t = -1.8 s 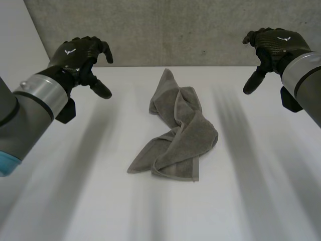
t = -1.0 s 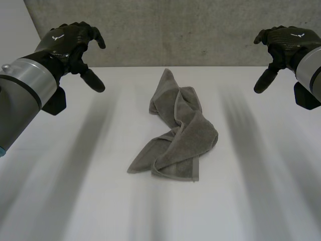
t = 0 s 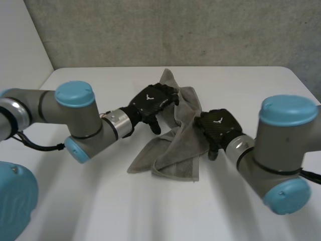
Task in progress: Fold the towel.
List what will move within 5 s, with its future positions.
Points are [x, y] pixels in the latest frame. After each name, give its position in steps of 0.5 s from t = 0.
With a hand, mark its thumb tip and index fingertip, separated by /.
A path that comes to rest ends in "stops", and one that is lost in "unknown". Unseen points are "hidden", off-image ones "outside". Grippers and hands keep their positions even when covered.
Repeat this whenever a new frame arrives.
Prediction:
gray towel: [178, 131] [176, 131] [175, 131] [174, 132] [143, 119] [130, 128] [138, 161] stops
left hand: [159, 133]/[177, 104] [169, 125]/[183, 103] [179, 116]/[189, 102] [189, 108]/[195, 101] [138, 98]/[145, 87] [117, 115]/[130, 97] [131, 159]/[155, 132] [112, 153]/[127, 122] [119, 151]/[121, 143] [119, 157]/[128, 144] [125, 151]/[137, 139]
right hand: [212, 159]/[197, 125] [215, 155]/[201, 121] [217, 152]/[205, 117] [220, 149]/[209, 112] [217, 155]/[202, 120] [214, 153]/[198, 118] [207, 146]/[193, 111] [173, 166]/[165, 129] [159, 188]/[150, 160] [155, 193]/[148, 166] [156, 195]/[149, 168]

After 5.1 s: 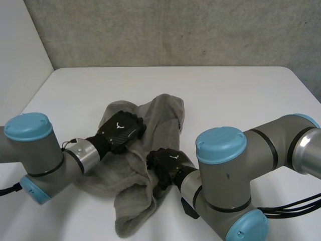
gray towel: [138, 161] [138, 161] [138, 160] [138, 136] [130, 117] [135, 131] [120, 120] [134, 103] [142, 109] [139, 42] [148, 64]
left hand: [126, 150]/[139, 138] [137, 149]/[144, 140] [126, 137]/[133, 128] [109, 108]/[117, 97] [96, 84]/[107, 68] [103, 123]/[111, 109] [80, 96]/[88, 81] [60, 75]/[69, 59] [61, 60]/[70, 45] outside outside
right hand: [156, 195]/[149, 168] [156, 192]/[150, 167] [149, 189]/[146, 152] [159, 137]/[153, 111] [171, 126]/[143, 95] [183, 156]/[157, 124] [178, 158]/[169, 136] [206, 75]/[197, 57] [221, 64]/[209, 48] outside outside

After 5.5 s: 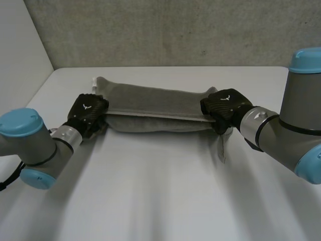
gray towel: [160, 110] [163, 117] [159, 113] [156, 112] [162, 110] [154, 25] [158, 90] [163, 108] [163, 114] [162, 117] [161, 119]
left hand: [103, 126]/[105, 112] [94, 124]/[98, 110] [83, 113]/[86, 100] [67, 81]/[72, 66] [67, 73]/[74, 60] outside [83, 117]/[89, 106] [64, 104]/[71, 90] [80, 96]/[86, 84] [87, 103]/[93, 86] [89, 114]/[95, 89]
right hand: [219, 131]/[205, 113] [222, 144]/[213, 129] [225, 144]/[222, 126] [253, 104]/[246, 84] [265, 65]/[251, 46] outside [235, 118]/[226, 105] [265, 110]/[252, 92] [251, 100]/[239, 85] [246, 110]/[234, 91] [249, 126]/[236, 100]

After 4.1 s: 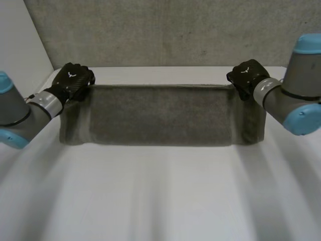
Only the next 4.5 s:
gray towel: [162, 115] [162, 117] [161, 119] [160, 121] [169, 123] [177, 125] [186, 127] [185, 128] [185, 128] [202, 133]
left hand: [86, 94]/[92, 84] [88, 105]/[94, 87] [89, 116]/[95, 90] [90, 127]/[97, 93] [90, 129]/[97, 94] [91, 131]/[97, 96] [91, 133]/[97, 97] [98, 136]/[105, 100] [104, 137]/[112, 100] [101, 128]/[109, 90]
right hand: [244, 98]/[232, 84] [247, 114]/[235, 93] [250, 129]/[237, 103] [253, 145]/[239, 112] [220, 138]/[205, 109] [187, 131]/[171, 107] [154, 124]/[137, 104] [227, 143]/[218, 125] [237, 153]/[227, 139] [259, 143]/[250, 128]

